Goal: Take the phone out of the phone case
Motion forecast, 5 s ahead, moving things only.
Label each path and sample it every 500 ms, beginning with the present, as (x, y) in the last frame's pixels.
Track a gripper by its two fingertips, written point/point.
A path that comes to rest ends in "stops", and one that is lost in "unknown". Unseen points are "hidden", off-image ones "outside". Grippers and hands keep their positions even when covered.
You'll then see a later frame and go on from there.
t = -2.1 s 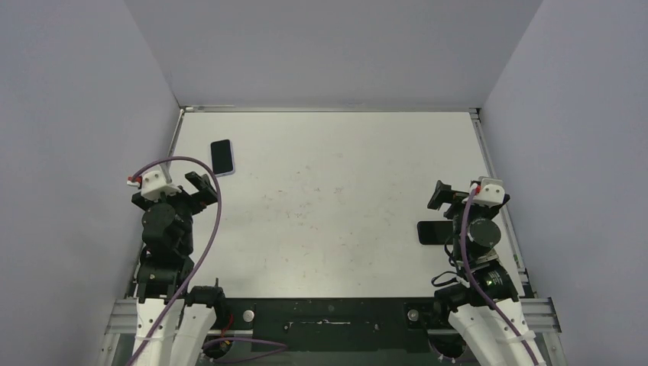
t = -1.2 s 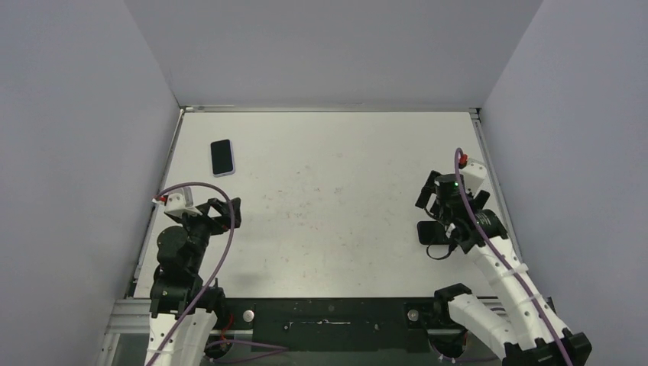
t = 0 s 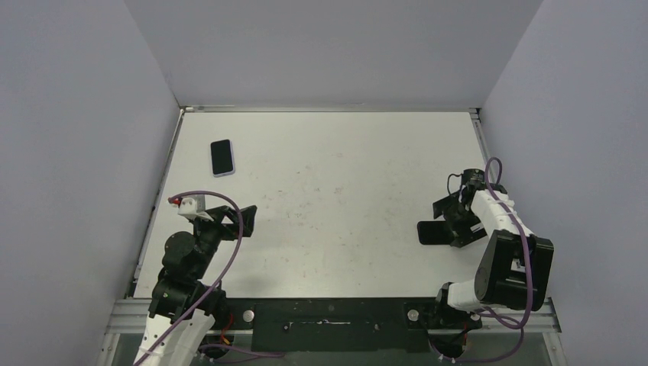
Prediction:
black phone with dark purple edge: (440, 233) (440, 233) (438, 230) (432, 225) (426, 220) (398, 213) (361, 209) (341, 219) (329, 231) (320, 229) (318, 225)
black phone case: (440, 233) (440, 233) (438, 230) (432, 225) (426, 220) (398, 213) (361, 209) (341, 219) (329, 231) (320, 229) (318, 225)
robot's left gripper: (228, 206)/(254, 205) (228, 205)/(255, 205) (227, 205)/(254, 205) (227, 205)/(254, 206) (227, 205)/(254, 206) (233, 206)/(259, 209) (247, 209)/(272, 210) (267, 217)/(289, 215) (294, 217)/(308, 216) (307, 221)/(312, 220) (310, 220)/(310, 220)
robot's right gripper: (436, 218)/(453, 245) (434, 219)/(448, 246) (435, 218)/(446, 246) (433, 220)/(444, 247) (418, 215)/(436, 233) (388, 214)/(412, 219) (355, 218)/(374, 206) (336, 229)/(343, 207) (332, 242)/(331, 215) (324, 240)/(318, 212) (324, 236)/(318, 208)

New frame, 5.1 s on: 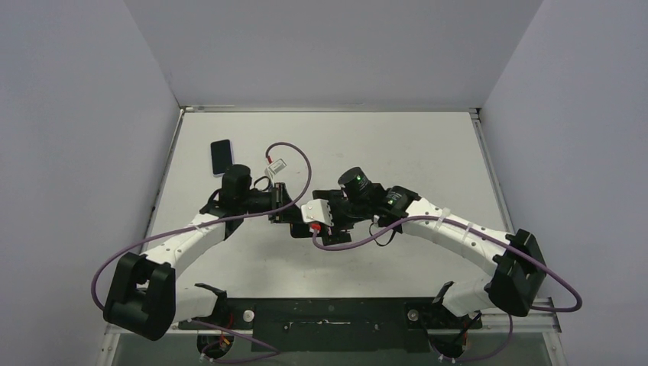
black phone with dark purple edge: (318, 224) (308, 210) (298, 195) (298, 184) (309, 184) (312, 180) (318, 178) (324, 176) (318, 179) (309, 184) (306, 181)
black phone case: (318, 224) (308, 210) (298, 195) (298, 184) (309, 184) (312, 180) (318, 178) (324, 176) (318, 179) (309, 184) (306, 181)
robot's left gripper: (309, 219)/(310, 219) (300, 210)/(301, 209) (283, 195)/(283, 194) (288, 190)/(288, 189) (300, 190)/(300, 189) (305, 186)/(305, 185) (298, 188)/(298, 183) (288, 173)/(291, 171) (306, 173)/(308, 174) stops
robot's right gripper: (324, 235)/(318, 208) (335, 201)/(348, 167) (344, 186)/(367, 171) (328, 190)/(342, 186) (315, 192)/(321, 192) (313, 191)/(314, 191) (325, 185)/(325, 186) (330, 189)/(331, 189) (326, 190)/(326, 189) (318, 195)/(318, 194) (318, 194)/(319, 191)

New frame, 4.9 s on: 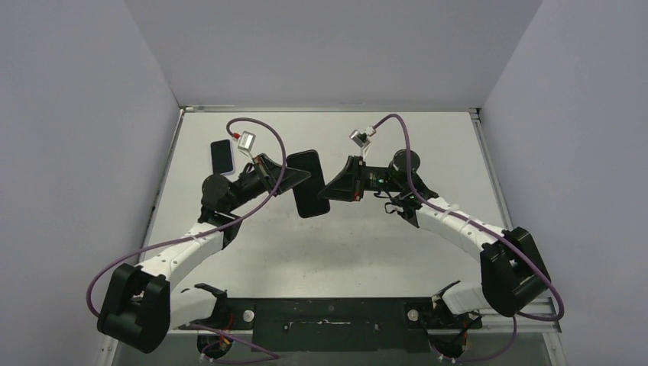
robot's left gripper: (310, 171)/(310, 172) (302, 164)/(302, 163) (308, 171)/(308, 170) (302, 168)/(302, 167) (299, 166)/(299, 165) (300, 168)/(300, 166) (298, 169)/(297, 167) (294, 171)/(293, 169) (297, 174)/(298, 173) (304, 177)/(304, 177) (305, 179)/(305, 179)
robot's right gripper: (318, 194)/(318, 193) (316, 205)/(319, 199) (314, 206)/(316, 200) (313, 206)/(315, 200) (312, 206)/(313, 203) (311, 207)/(312, 204) (310, 208)/(311, 204) (319, 202)/(321, 199) (326, 219)/(334, 201) (318, 226)/(320, 208) (312, 222)/(311, 214)

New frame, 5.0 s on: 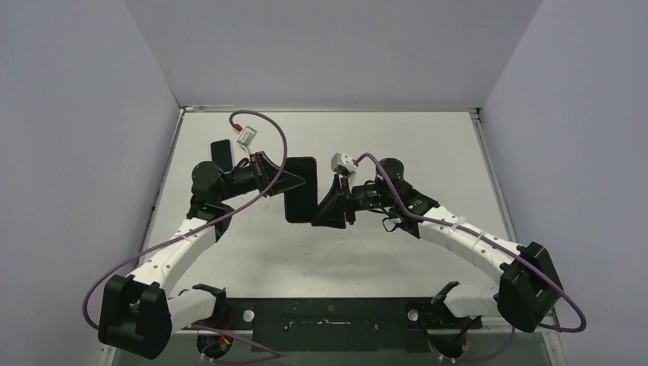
black phone with dark purple edge: (301, 189) (302, 190) (306, 188) (306, 180) (304, 174) (305, 169) (308, 168) (311, 167) (316, 168) (318, 168) (320, 165)
black phone case: (301, 189) (302, 190) (306, 188) (306, 180) (304, 174) (305, 169) (308, 168) (311, 167) (316, 168) (318, 168) (320, 165)
robot's left gripper: (305, 179)/(305, 179) (307, 179)/(307, 179) (313, 177)/(313, 177) (309, 165)/(309, 165) (306, 162)/(306, 161) (304, 155)/(304, 154) (307, 155)/(307, 154) (310, 154)/(310, 153) (319, 157)/(318, 156) (318, 164)/(317, 163) (304, 167)/(306, 166)
robot's right gripper: (311, 222)/(311, 214) (311, 223)/(311, 217) (312, 219)/(312, 214) (318, 204)/(319, 200) (327, 202)/(339, 186) (321, 197)/(331, 193) (323, 190)/(330, 190) (326, 189)/(332, 190) (326, 186)/(330, 186) (329, 185)/(330, 185) (334, 177)/(335, 177)

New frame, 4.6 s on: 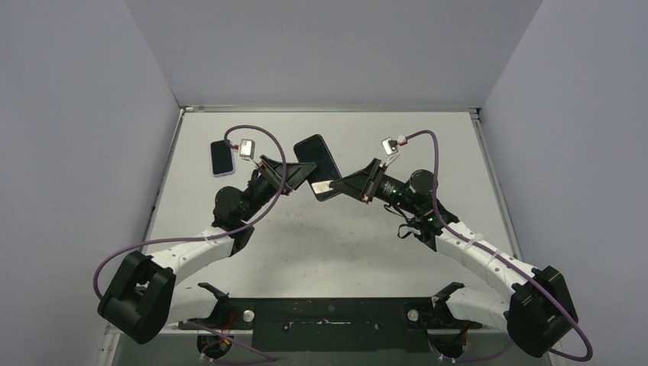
black phone with dark purple edge: (319, 168) (321, 164) (323, 160) (325, 156) (325, 155) (326, 154) (326, 153) (327, 171) (363, 170) (386, 171) (385, 171)
black phone case: (319, 168) (321, 164) (323, 160) (325, 156) (325, 155) (326, 154) (326, 153) (312, 140) (318, 159) (328, 179) (331, 184)
robot's left gripper: (315, 164)/(314, 163) (303, 169)/(306, 169) (308, 178)/(314, 180) (314, 183)/(319, 184) (318, 182)/(322, 182) (325, 173)/(325, 173) (324, 170)/(325, 170) (306, 149)/(307, 148) (315, 174)/(316, 173) (324, 196)/(325, 196) (325, 198)/(326, 197)
robot's right gripper: (331, 183)/(332, 183) (335, 176)/(335, 177) (335, 175)/(335, 176) (336, 173)/(336, 173) (335, 172)/(335, 173) (334, 171)/(334, 171) (334, 173)/(335, 173) (330, 195)/(330, 195) (373, 182)/(375, 183) (394, 183)/(396, 184) (386, 178)/(388, 180)

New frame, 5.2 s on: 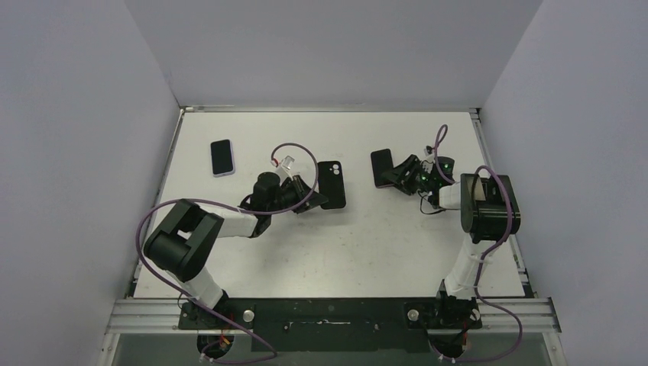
black phone case: (331, 185) (334, 189) (342, 189) (353, 175) stops
robot's left gripper: (326, 199)/(327, 199) (329, 203)/(330, 203) (336, 203)/(337, 202) (349, 187)/(350, 186) (347, 186)/(356, 181) (313, 188)/(334, 181) (231, 172)/(255, 159) (198, 160)/(224, 151) (208, 162)/(233, 156) (208, 158)/(232, 152) (213, 163)/(232, 159)
robot's right gripper: (383, 175)/(389, 181) (386, 177)/(404, 188) (375, 198)/(396, 205) (380, 199)/(402, 205) (382, 204)/(405, 210) (392, 198)/(418, 202) (408, 187)/(438, 193) (405, 188)/(436, 184) (404, 192)/(434, 187) (405, 198)/(436, 191) (403, 202)/(434, 195)

